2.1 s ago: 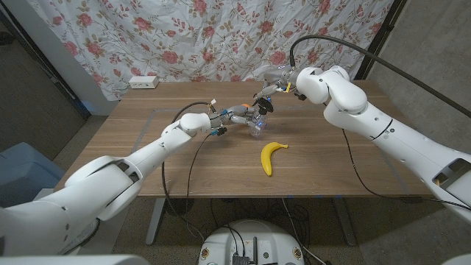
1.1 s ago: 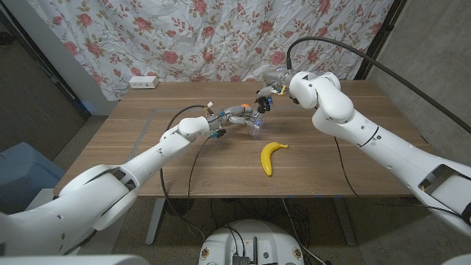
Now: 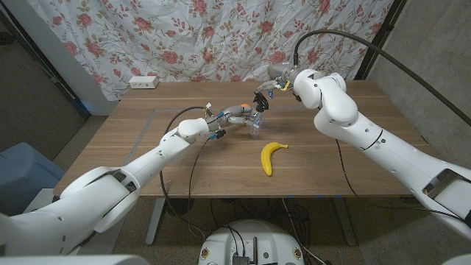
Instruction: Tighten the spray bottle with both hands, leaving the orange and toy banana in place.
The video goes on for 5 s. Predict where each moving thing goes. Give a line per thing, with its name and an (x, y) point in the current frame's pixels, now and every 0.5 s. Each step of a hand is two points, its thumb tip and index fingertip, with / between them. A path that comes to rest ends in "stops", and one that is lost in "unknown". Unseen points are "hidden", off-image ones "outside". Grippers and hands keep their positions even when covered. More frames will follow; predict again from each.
right robot hand: (255, 91)/(272, 98) (260, 89)/(272, 93) (265, 90)/(270, 84) (271, 92)/(271, 84) (275, 95)/(269, 83) (275, 97)/(265, 83) (273, 98)/(261, 83) (272, 101)/(257, 86) (273, 103)/(257, 90) (274, 104)/(258, 92) (276, 104)/(259, 93)

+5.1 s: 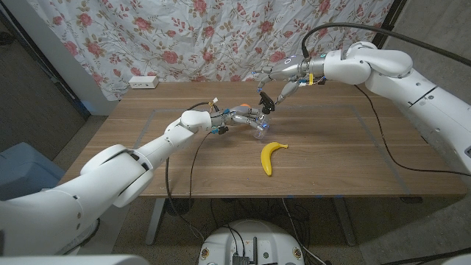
right robot hand: (276, 104)/(259, 93) (276, 105)/(258, 95) (277, 107)/(258, 96) (277, 109)/(258, 99) (277, 110)/(258, 101) (277, 110)/(260, 101) (277, 110)/(261, 102) (277, 109)/(264, 101) (277, 108)/(266, 101) stops

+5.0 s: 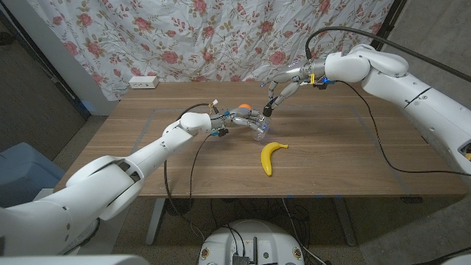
right robot hand: (272, 107)/(270, 100) (268, 105)/(271, 99) (265, 105)/(272, 99) (263, 104)/(273, 98) (263, 103)/(274, 97) (263, 103)/(276, 98) (263, 102)/(277, 99) (262, 101)/(277, 100) (261, 101)/(277, 102) (261, 99)/(276, 102) (257, 98)/(274, 99)

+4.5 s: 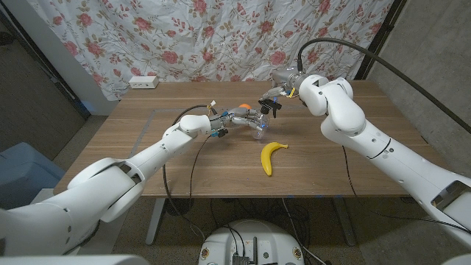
right robot hand: (261, 99)/(276, 102) (257, 98)/(274, 99) (258, 99)/(271, 97) (262, 100)/(269, 95) (266, 102)/(266, 92) (272, 101)/(266, 90) (277, 101)/(266, 88) (280, 102)/(266, 90) (281, 103)/(265, 93) (280, 105)/(264, 95) (279, 107)/(263, 98)

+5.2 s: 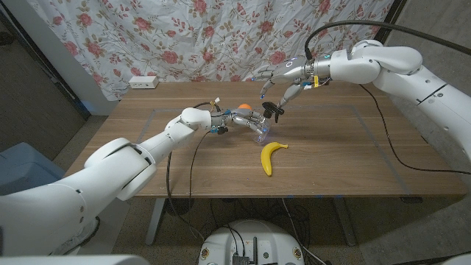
right robot hand: (278, 107)/(262, 99) (279, 108)/(262, 101) (279, 109)/(263, 103) (280, 109)/(264, 103) (281, 109)/(265, 103) (282, 111)/(265, 105) stops

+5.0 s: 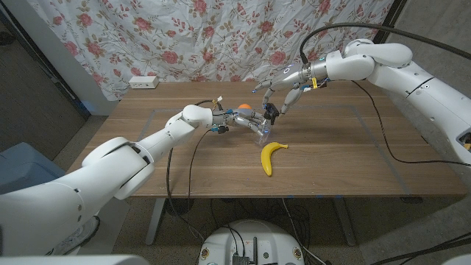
clear spray bottle with black trigger head: (266, 123) (266, 123) (266, 123) (266, 123) (266, 122) (266, 121) (265, 121) (264, 121) (262, 120) (258, 120) (254, 119)
left robot hand: (263, 135)/(266, 121) (263, 134)/(267, 121) (263, 133)/(267, 120) (263, 133)/(267, 119) (263, 132)/(266, 119) (263, 132)/(266, 118) (263, 132)/(265, 117) (261, 131)/(264, 117) (259, 131)/(262, 117) (256, 131)/(258, 116) (252, 130)/(254, 115)
right robot hand: (281, 114)/(264, 107) (280, 114)/(267, 108) (277, 113)/(270, 107) (270, 112)/(270, 104) (264, 110)/(270, 101) (261, 104)/(271, 95) (259, 99)/(269, 91) (257, 94)/(267, 86) (255, 87)/(267, 80) (257, 81)/(270, 74) (261, 76)/(275, 72)

